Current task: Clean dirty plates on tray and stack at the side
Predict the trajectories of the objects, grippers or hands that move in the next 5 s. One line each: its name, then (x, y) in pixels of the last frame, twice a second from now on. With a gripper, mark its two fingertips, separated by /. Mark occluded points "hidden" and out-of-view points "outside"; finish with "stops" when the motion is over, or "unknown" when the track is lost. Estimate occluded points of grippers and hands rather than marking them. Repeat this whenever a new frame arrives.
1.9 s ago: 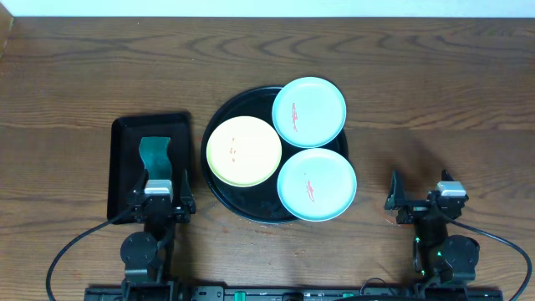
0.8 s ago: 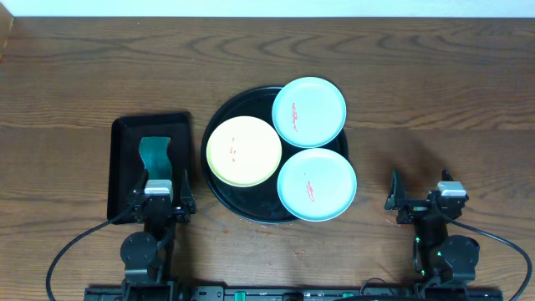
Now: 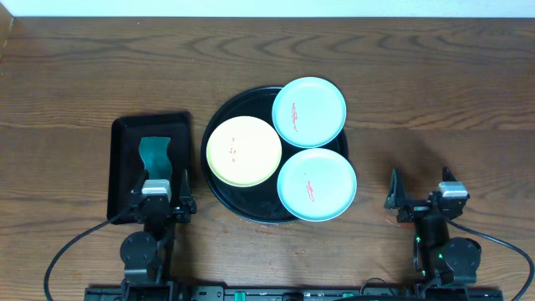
robot's left gripper: (156, 172)/(193, 172) (157, 175)/(193, 175) (165, 149)/(200, 149) (169, 131)/(204, 130) (141, 135)/(176, 127) (128, 142)/(161, 130) (132, 145)/(164, 132) (128, 145)/(160, 133) (139, 156)/(166, 148) (154, 161)/(170, 156) (161, 162)/(165, 161)
robot's right gripper: (395, 169)/(441, 168) (387, 164)/(432, 158) (379, 128)/(421, 122) (368, 106)/(406, 100) (316, 120)/(352, 116) (284, 135)/(290, 135) (277, 147)/(287, 147) (278, 146)/(278, 146) stops

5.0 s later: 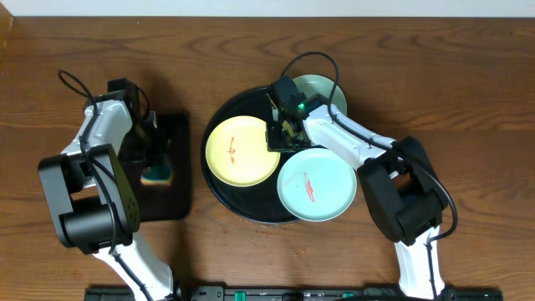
green and yellow sponge: (156, 161) (155, 161) (147, 147) (178, 142) (210, 137) (230, 140) (242, 147) (229, 153) (236, 154) (216, 142) (185, 131)
robot's left gripper: (161, 162)/(165, 161) (160, 160)/(163, 160) (151, 145)/(153, 144) (157, 146)/(160, 146) (216, 128)/(219, 127) (235, 142)/(237, 142) (259, 147)/(261, 147) (232, 149)/(234, 149) (249, 155)/(251, 154) (229, 140)/(231, 140) (180, 129)/(182, 128)

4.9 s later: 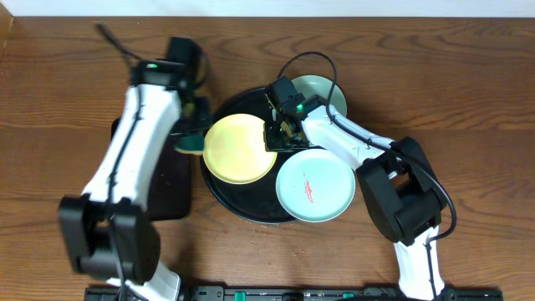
yellow plate: (240, 149) (240, 138) (245, 122) (253, 108) (254, 131) (296, 102) (384, 101) (395, 135) (392, 142) stops
green and yellow sponge: (192, 130) (155, 136) (133, 140) stops
robot's left gripper: (194, 126)/(197, 125) (138, 136)/(141, 135) stops
robot's right gripper: (275, 146)/(275, 146) (273, 138)/(273, 138) (276, 105)/(276, 105) (276, 100)/(276, 100) (275, 116)/(275, 116) (328, 91)/(328, 91) (440, 103)/(440, 103) (433, 139)/(433, 139) (422, 151)/(431, 154) (366, 141)/(380, 143) (348, 179)/(357, 178)

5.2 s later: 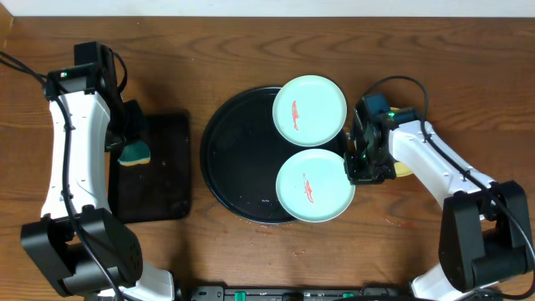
mint green plate: (315, 186) (310, 186) (268, 166) (256, 164) (254, 167) stops
green and yellow sponge: (133, 140) (133, 140) (134, 140) (156, 137) (185, 133) (209, 137) (228, 155) (248, 164) (246, 158) (252, 157) (263, 157)
robot's left gripper: (135, 138)/(138, 137) (135, 137)/(138, 136) (136, 137)/(139, 136) (145, 133)/(147, 132) (193, 120)/(195, 120) (224, 134)/(226, 133) (244, 152)/(246, 152) (261, 161)/(263, 161) (261, 153)/(264, 153) (243, 167)/(245, 167) (276, 155)/(278, 156)
robot's right gripper: (353, 182)/(359, 182) (349, 183)/(349, 183) (300, 159)/(300, 159) (285, 169)/(295, 170) (289, 166)/(293, 166) (289, 167)/(289, 167) stops

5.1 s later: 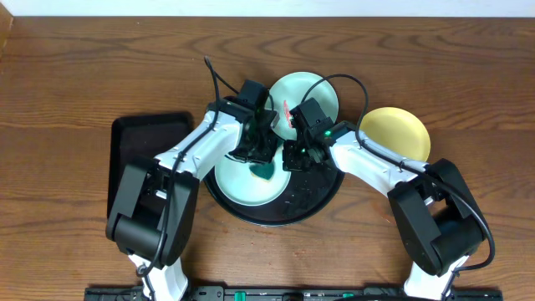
mint green plate: (252, 169) (251, 164) (252, 166) (252, 166) (252, 167) (252, 167) (252, 167) (251, 167) (259, 152) (269, 136) (274, 119)
green and yellow sponge: (265, 157) (233, 151) (203, 142) (187, 143) (175, 143) stops
robot's left gripper: (276, 151)/(278, 151) (235, 151)/(237, 151) (208, 138)/(210, 137) (178, 139)/(180, 138) stops
robot's right gripper: (289, 165)/(289, 165) (288, 165)/(288, 165) (288, 165)/(288, 165) (288, 161)/(288, 161) (291, 163)/(291, 163) (289, 152)/(295, 151) (285, 175)/(294, 174) (285, 170)/(285, 170) (297, 141)/(297, 141) (306, 126)/(306, 126) (307, 121)/(307, 121)

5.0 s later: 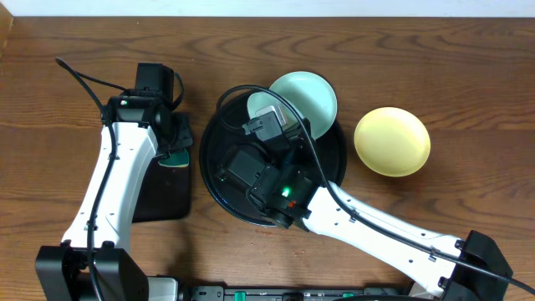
mint green plate: (274, 119) (276, 139) (329, 122) (391, 126) (393, 140) stops
mint green plate: (300, 107) (300, 107) (300, 107) (300, 107) (300, 107) (300, 107) (300, 107) (299, 108) (289, 121) (268, 151) (268, 151)
green and yellow sponge: (175, 143) (175, 143) (175, 143) (175, 143) (175, 142) (175, 142) (175, 142) (175, 142) (176, 142) (189, 142) (230, 147)
robot's left gripper: (178, 140)/(181, 139) (178, 140)/(181, 139) (178, 140)/(181, 139) (178, 138)/(181, 138) (178, 138)/(181, 137) (178, 138)/(181, 137) (178, 138)/(181, 137) (178, 138)/(181, 137) (179, 138)/(182, 137) (192, 135)/(195, 134) (250, 135)/(252, 135)
robot's right gripper: (307, 121)/(307, 121) (305, 131)/(305, 131) (369, 119)/(369, 119) (438, 135)/(438, 135) (425, 143)/(438, 149) (374, 80)/(394, 82) (328, 90)/(346, 89) (330, 96)/(330, 96) (321, 122)/(321, 122) (303, 147)/(303, 147) (302, 147)/(302, 147)

